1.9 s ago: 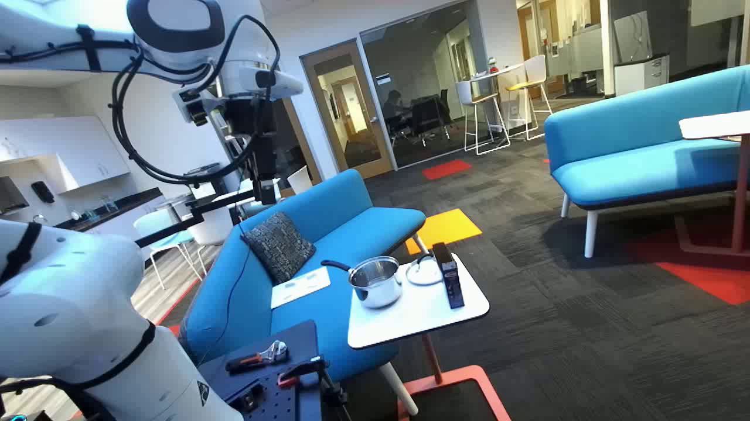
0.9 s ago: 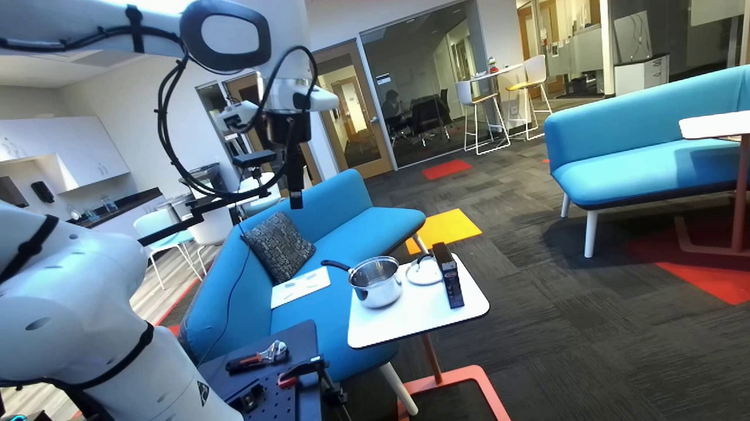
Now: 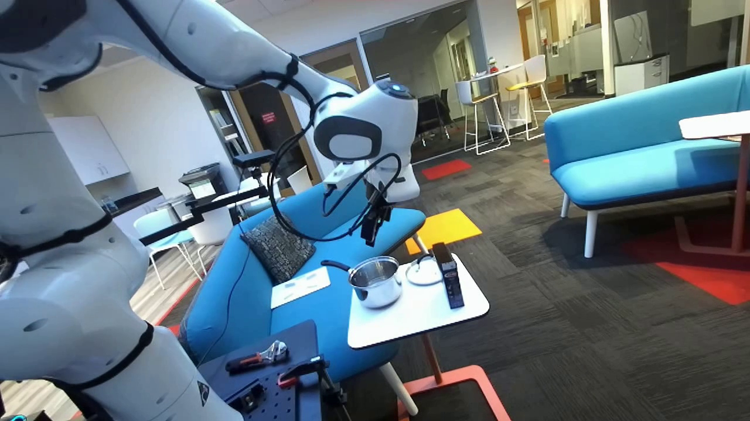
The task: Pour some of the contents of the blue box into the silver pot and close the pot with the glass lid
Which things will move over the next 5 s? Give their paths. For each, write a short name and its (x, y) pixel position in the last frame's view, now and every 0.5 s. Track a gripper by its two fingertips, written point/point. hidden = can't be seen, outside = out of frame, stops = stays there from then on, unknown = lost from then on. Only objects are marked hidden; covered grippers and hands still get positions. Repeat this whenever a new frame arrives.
gripper: (372, 245)/(386, 221) (374, 246)/(390, 224) (387, 259)/(408, 237) (413, 285)/(440, 267) (423, 298)/(453, 286) (432, 298)/(462, 289) (441, 299)/(471, 290) (443, 300)/(472, 291) (441, 299)/(469, 289) (440, 297)/(466, 288) (446, 294)/(459, 289)

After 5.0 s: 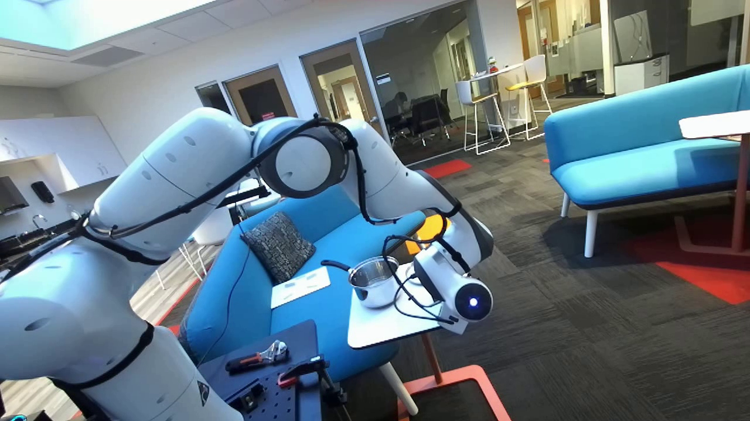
blue pasta box: hidden (437, 265) (421, 262) (396, 256) (369, 239) (365, 236) (372, 250) (378, 257) (384, 263) (383, 270) (384, 274)
gripper: (446, 294)/(459, 289) (448, 291)/(459, 286) (439, 290)/(449, 281) (404, 279)/(414, 270) (372, 255)/(382, 247) (370, 251)/(379, 243) (372, 261)/(382, 254) (373, 264)/(384, 258) (379, 267)/(391, 262) (378, 271)/(389, 266) (378, 275)/(389, 270)

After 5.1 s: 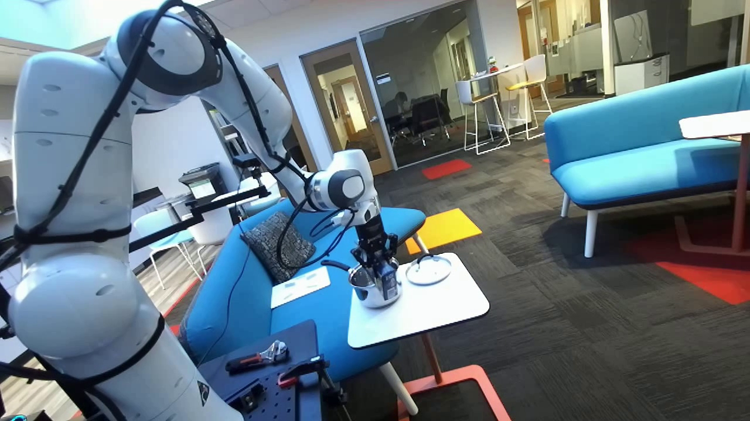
blue pasta box: (384, 275) (386, 270) (383, 267) (380, 264) (378, 262) (378, 261) (382, 260) (386, 263) (392, 268) (397, 273) (401, 274)
gripper: (378, 276)/(389, 270) (379, 271)/(391, 265) (377, 267)/(388, 262) (373, 262)/(385, 257) (371, 261)/(383, 257) (370, 260)/(382, 256) (376, 259)/(389, 254) (377, 261)/(389, 256) (386, 268)/(399, 264) (393, 272)/(405, 268) (395, 274)/(407, 270)

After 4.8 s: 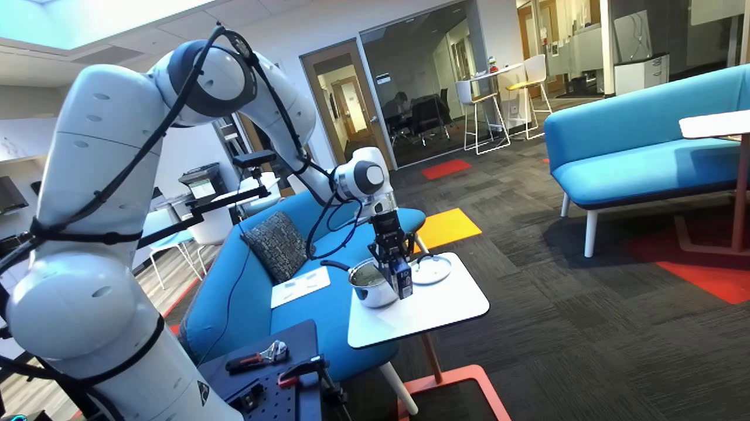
gripper: (394, 274)/(406, 269) (396, 275)/(408, 270) (392, 279)/(404, 274) (395, 281)/(407, 276) (397, 279)/(410, 273) (397, 268)/(408, 262) (402, 267)/(413, 260) (410, 273)/(420, 265) (411, 277)/(420, 268) (407, 277)/(418, 271) (413, 282)/(424, 278)

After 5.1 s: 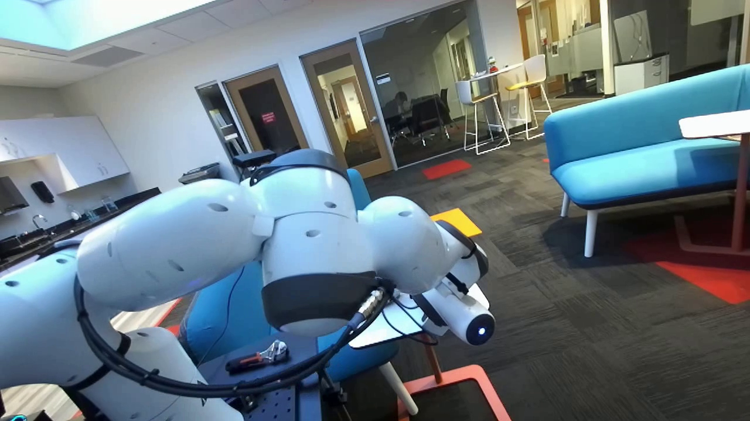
gripper: (415, 282)/(426, 278) (423, 294)/(441, 287) (422, 305)/(447, 291) (411, 302)/(434, 284) (398, 303)/(422, 281) (393, 313)/(417, 288) (404, 315)/(427, 287) (445, 300)/(460, 266) (453, 255)/(452, 229) (449, 238)/(446, 216) (445, 207)/(435, 192)

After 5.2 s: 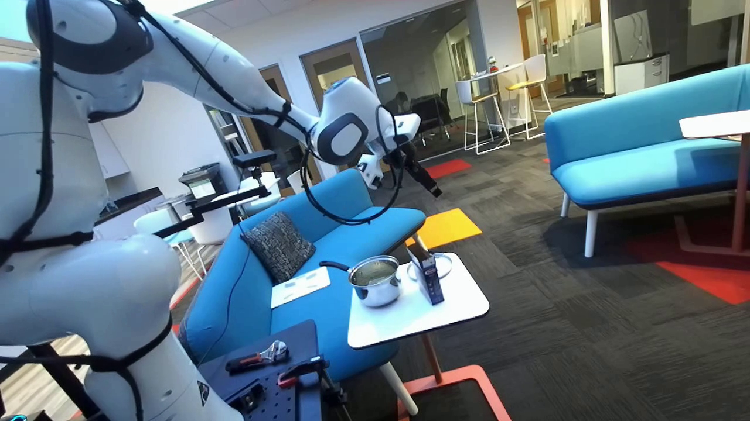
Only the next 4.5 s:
gripper: (439, 193)/(425, 181) (416, 190)/(399, 183) (420, 199)/(400, 195) (423, 199)/(404, 196) (425, 206)/(406, 206) (432, 220)/(411, 220) (433, 235)/(413, 234) (434, 247)/(414, 245) (436, 252)/(416, 249) (437, 254)/(417, 252)

